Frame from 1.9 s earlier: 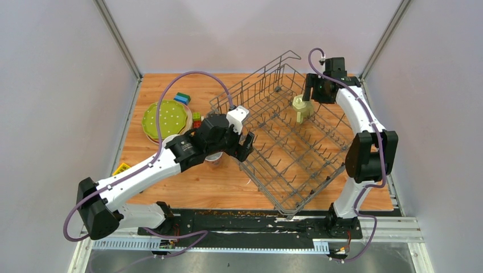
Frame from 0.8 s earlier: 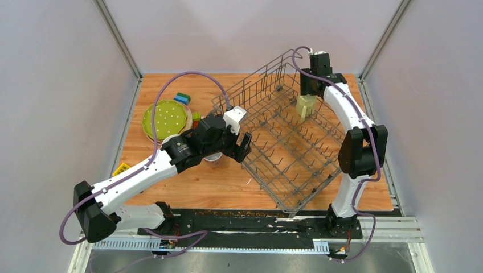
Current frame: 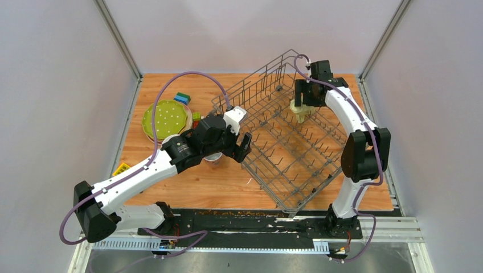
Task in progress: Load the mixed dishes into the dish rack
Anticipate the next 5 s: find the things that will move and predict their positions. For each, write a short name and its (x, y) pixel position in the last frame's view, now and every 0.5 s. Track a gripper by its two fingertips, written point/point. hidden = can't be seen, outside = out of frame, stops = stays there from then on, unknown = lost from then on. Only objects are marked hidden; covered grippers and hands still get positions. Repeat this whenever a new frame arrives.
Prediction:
pale green mug: (302, 110) (300, 111) (301, 111) (305, 111) (309, 111) (312, 111) (316, 111) (320, 110) (321, 110) (314, 111) (312, 111)
robot's right gripper: (297, 105)/(315, 105) (289, 107)/(308, 114) (290, 108)/(305, 123) (291, 105)/(302, 118) (296, 102)/(306, 115) (302, 99)/(310, 113) (311, 91)/(319, 106) (319, 106)/(327, 121) (318, 101)/(328, 115) (304, 106)/(320, 113) (304, 104)/(323, 109)

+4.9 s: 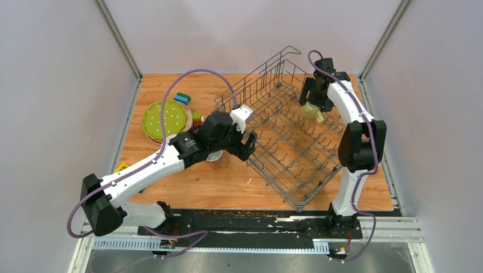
pale green mug: (312, 111) (311, 108) (311, 108) (311, 108) (314, 104) (319, 97) stops
grey wire dish rack: (294, 130) (294, 130) (294, 130) (294, 130) (297, 125) (303, 117) stops
pink patterned mug: (213, 154) (213, 154) (213, 154) (213, 154) (213, 154) (213, 154) (213, 154) (213, 154) (216, 140) (232, 128) (242, 117)
robot's left gripper: (238, 136)/(255, 149) (238, 135)/(255, 148) (232, 128)/(250, 141) (183, 127)/(206, 129) (187, 141)/(208, 142) (196, 154)/(215, 155) (201, 155)/(210, 154) (204, 156)/(204, 156) (205, 137)/(205, 137) (224, 121)/(224, 121) (232, 114)/(232, 114)
robot's right gripper: (304, 105)/(322, 110) (306, 91)/(326, 97) (292, 97)/(310, 102) (241, 151)/(258, 143) (252, 145)/(271, 134) (256, 146)/(273, 135) (254, 141)/(270, 131) (255, 131)/(274, 125) (251, 121)/(267, 120) (262, 124)/(264, 125) (259, 119)/(257, 120)

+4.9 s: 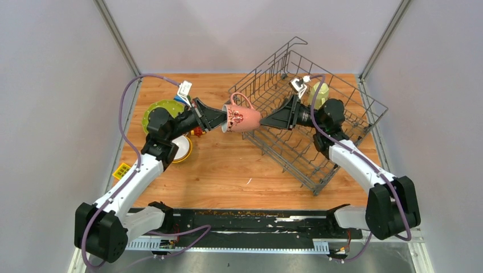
pink patterned mug: (241, 117) (242, 116) (242, 114) (243, 114) (244, 113) (244, 113) (253, 110) (285, 101) (335, 95) (348, 104) (348, 107)
robot's left gripper: (232, 114)/(232, 114) (232, 114)/(232, 114) (233, 113)/(233, 113) (234, 113)/(234, 113) (235, 113)/(235, 113) (234, 113)/(236, 112) (232, 115)/(237, 112) (226, 122)/(235, 117) (223, 124)/(233, 120) (214, 128)/(227, 125) (213, 128)/(226, 126)
robot's right gripper: (260, 120)/(259, 120) (251, 116)/(248, 117) (248, 115)/(245, 116) (247, 114)/(244, 116) (246, 112)/(243, 115) (246, 112)/(243, 115) (255, 109)/(256, 111) (286, 98)/(292, 103) (334, 91)/(348, 99) (346, 96)/(363, 103) (344, 99)/(361, 105)

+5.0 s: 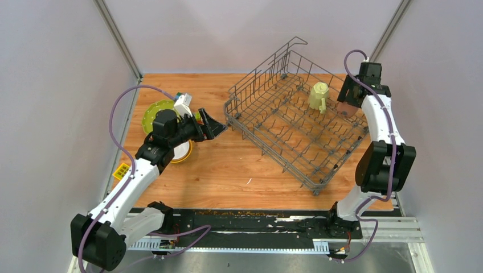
robot's left gripper: (212, 128)/(226, 126) (211, 130)/(225, 128) (210, 130)/(224, 127) (210, 130)/(224, 127) (210, 130)/(224, 127) (204, 131)/(219, 127) (186, 130)/(204, 125) (171, 141)/(191, 132) (160, 149)/(181, 140) (157, 156)/(173, 144) (158, 153)/(171, 144)
robot's right gripper: (343, 100)/(360, 105) (342, 102)/(359, 107) (342, 105)/(359, 110) (343, 102)/(363, 107) (343, 93)/(364, 100) (333, 91)/(349, 101) (307, 92)/(319, 99) (275, 109)/(286, 109) (274, 113)/(285, 113) stops

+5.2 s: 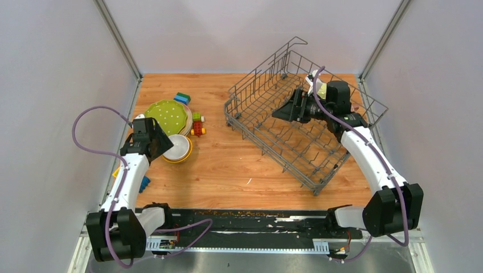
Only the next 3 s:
robot's left gripper: (159, 152)/(170, 144) (163, 154)/(172, 148) (164, 155)/(172, 150) (165, 155)/(171, 151) (167, 155)/(169, 153) (169, 152)/(169, 152) (173, 150)/(173, 150)

